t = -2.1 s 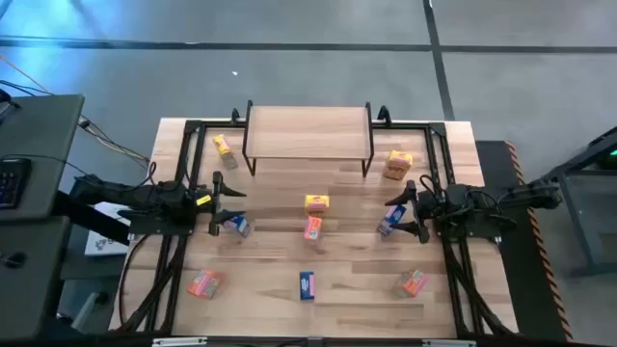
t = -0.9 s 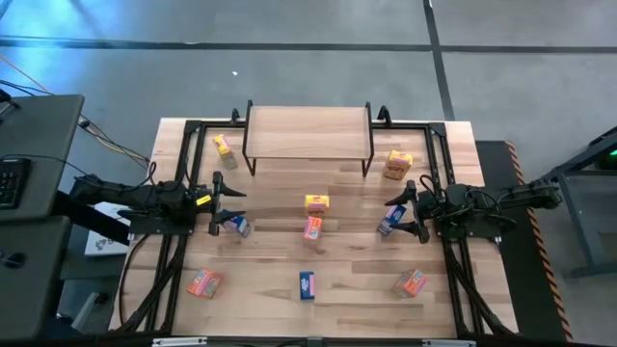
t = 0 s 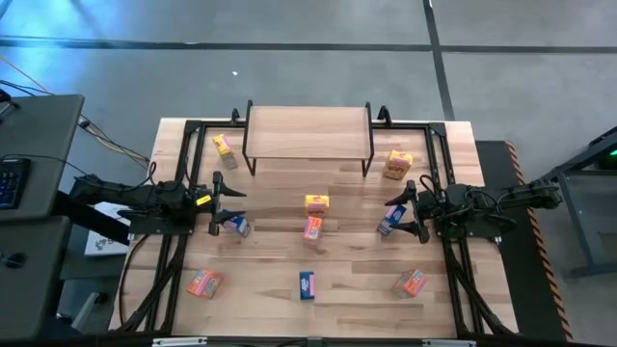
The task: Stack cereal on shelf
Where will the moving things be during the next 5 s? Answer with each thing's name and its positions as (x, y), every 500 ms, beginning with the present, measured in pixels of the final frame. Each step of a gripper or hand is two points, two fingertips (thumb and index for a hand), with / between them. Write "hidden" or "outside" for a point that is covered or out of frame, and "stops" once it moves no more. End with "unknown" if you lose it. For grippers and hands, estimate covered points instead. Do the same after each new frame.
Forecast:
robot's left gripper: (247, 197)/(246, 212) (247, 197)/(246, 212) (247, 197)/(246, 212) (247, 197)/(246, 212) (247, 197)/(246, 212) (247, 197)/(246, 212) (247, 197)/(246, 212) (247, 197)/(246, 212) (246, 192)/(245, 207) (240, 182)/(240, 197) (239, 178)/(240, 193)
robot's right gripper: (389, 225)/(384, 206) (389, 225)/(384, 206) (389, 225)/(384, 206) (389, 225)/(384, 206) (389, 225)/(384, 206) (389, 225)/(384, 206) (389, 225)/(384, 206) (389, 224)/(384, 204) (389, 218)/(385, 199) (399, 201)/(396, 181) (417, 181)/(417, 158)

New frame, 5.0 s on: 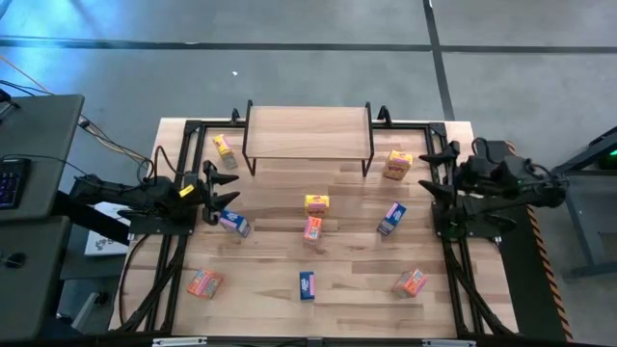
blue cereal box: (390, 220) (390, 220) (390, 220) (390, 220) (390, 220) (390, 220) (390, 220) (390, 220) (389, 219) (389, 219) (373, 215)
robot's left gripper: (239, 178)/(240, 193) (239, 177)/(241, 192) (238, 175)/(241, 189) (236, 166)/(239, 178) stops
robot's right gripper: (417, 181)/(417, 158) (402, 184)/(404, 161) (392, 202)/(391, 179) (396, 219)/(394, 197) (396, 223)/(392, 203) (398, 226)/(391, 206) (397, 225)/(390, 206) (396, 224)/(390, 208) (394, 223)/(390, 210) (390, 225)/(388, 213) (378, 221)/(377, 208)

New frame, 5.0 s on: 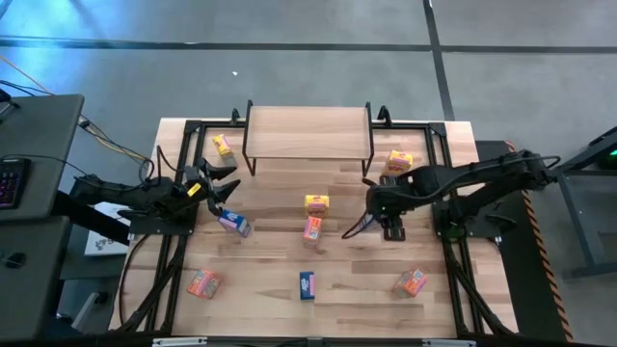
blue cereal box: (373, 215) (355, 179) (355, 117) (356, 106) (358, 95) (360, 85) (355, 98) (352, 107) (352, 110) (351, 113) (351, 115)
human hand: outside outside outside outside outside outside (395, 344)/(404, 330) (393, 345)/(401, 332) (392, 343)/(401, 328) (388, 338)/(396, 322) (387, 335)/(394, 318)
robot's right gripper: (378, 221)/(377, 208) (363, 182)/(364, 169) (364, 122)/(369, 109) (374, 72)/(382, 58) (364, 60)/(371, 46) (360, 89)/(364, 76) (354, 106)/(355, 93) (351, 113)/(352, 101) (352, 114)/(352, 102) (350, 116)/(351, 105) (349, 119)/(349, 107)

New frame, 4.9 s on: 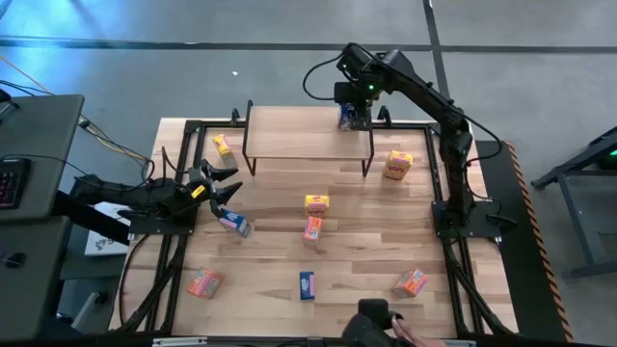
human hand: (387, 335)/(393, 319) (388, 334)/(395, 315) (391, 333)/(399, 313) (412, 340)/(421, 328) (434, 345)/(443, 337) outside outside outside outside outside outside
robot's left gripper: (239, 171)/(243, 183) (239, 171)/(243, 183) (239, 171)/(243, 183) (239, 171)/(243, 183) (239, 171)/(243, 183) (239, 171)/(243, 183) (239, 171)/(243, 183) (238, 170)/(242, 183) (238, 170)/(242, 182) (234, 164)/(241, 179) (229, 156)/(235, 172)
robot's right gripper: (349, 119)/(350, 107) (349, 119)/(350, 105) (350, 115)/(351, 96) (358, 108)/(361, 88) (371, 105)/(377, 85) (381, 122)/(386, 104) (386, 150)/(392, 134) (381, 166)/(387, 151) (373, 179)/(379, 163) stops

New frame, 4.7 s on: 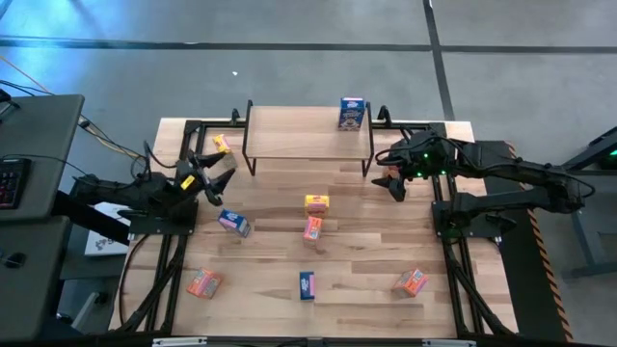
robot's left gripper: (227, 154)/(235, 169) (231, 156)/(237, 173) (247, 151)/(255, 170) (278, 154)/(285, 175) (301, 164)/(306, 183) (312, 176)/(314, 195) (313, 186)/(315, 204) (312, 191)/(314, 209) stops

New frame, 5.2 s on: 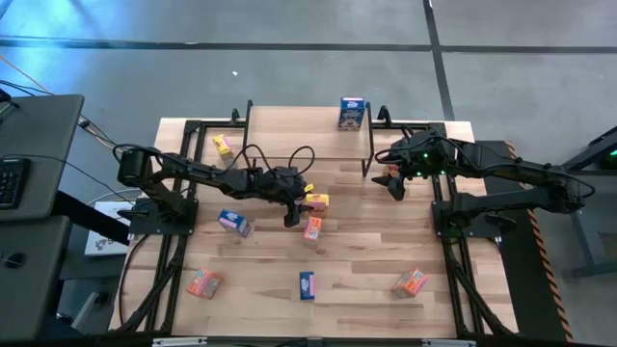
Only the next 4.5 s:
yellow cereal box: (316, 205) (317, 205) (317, 198) (314, 174) (308, 135) (308, 110) (312, 107) (309, 111) stops
robot's left gripper: (312, 196)/(313, 208) (313, 197)/(313, 207) (313, 192)/(313, 202) (307, 163)/(308, 175) (299, 125)/(302, 137) (301, 98)/(304, 110) (307, 97)/(310, 108) (304, 99)/(305, 110) (302, 104)/(304, 114) (303, 105)/(304, 115)

